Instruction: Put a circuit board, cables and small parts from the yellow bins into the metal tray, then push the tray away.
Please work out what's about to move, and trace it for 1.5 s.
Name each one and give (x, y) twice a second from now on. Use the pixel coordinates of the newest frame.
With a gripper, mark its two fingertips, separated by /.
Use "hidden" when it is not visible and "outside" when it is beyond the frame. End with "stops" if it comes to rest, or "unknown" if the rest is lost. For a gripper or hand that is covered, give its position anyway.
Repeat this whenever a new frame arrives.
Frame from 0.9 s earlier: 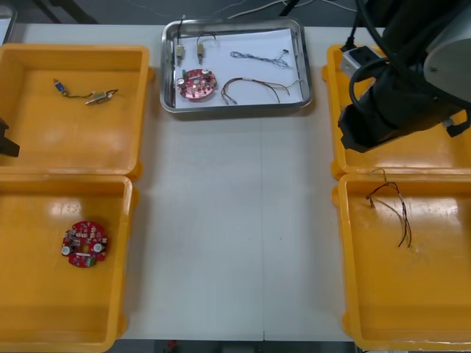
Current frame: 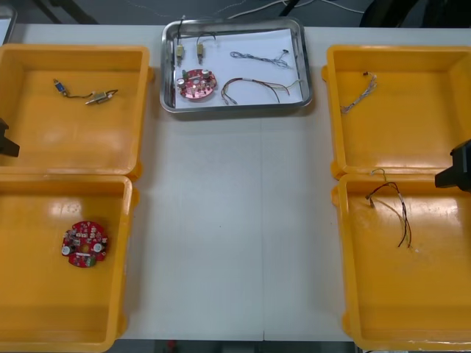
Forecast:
robot's right gripper: (436, 185)/(467, 191) (443, 212)/outside (438, 222)/(469, 224) (441, 224)/outside

